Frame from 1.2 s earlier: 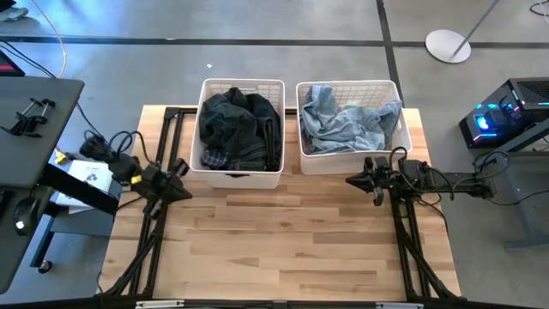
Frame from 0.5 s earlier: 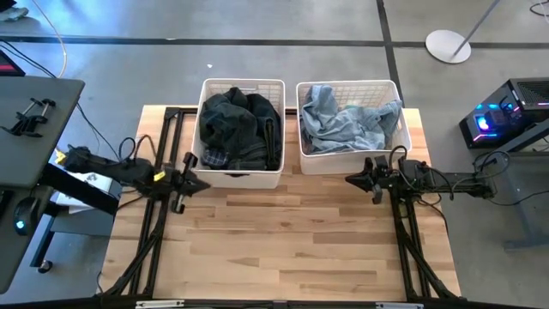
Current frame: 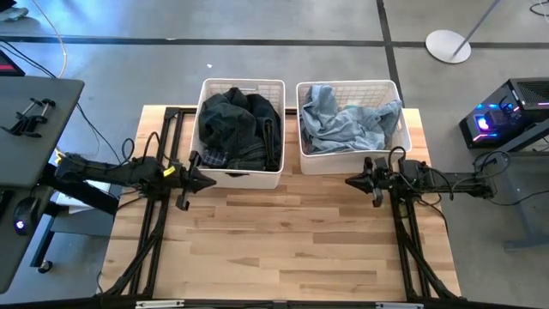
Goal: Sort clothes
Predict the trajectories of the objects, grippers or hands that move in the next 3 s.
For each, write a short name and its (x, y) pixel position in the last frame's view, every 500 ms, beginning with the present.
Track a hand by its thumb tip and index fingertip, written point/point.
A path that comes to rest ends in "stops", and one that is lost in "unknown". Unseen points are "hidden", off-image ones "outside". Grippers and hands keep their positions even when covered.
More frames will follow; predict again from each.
human hand: outside outside outside outside (32, 225)/(3, 211) (36, 219)/(18, 201) (35, 220)/(19, 202)

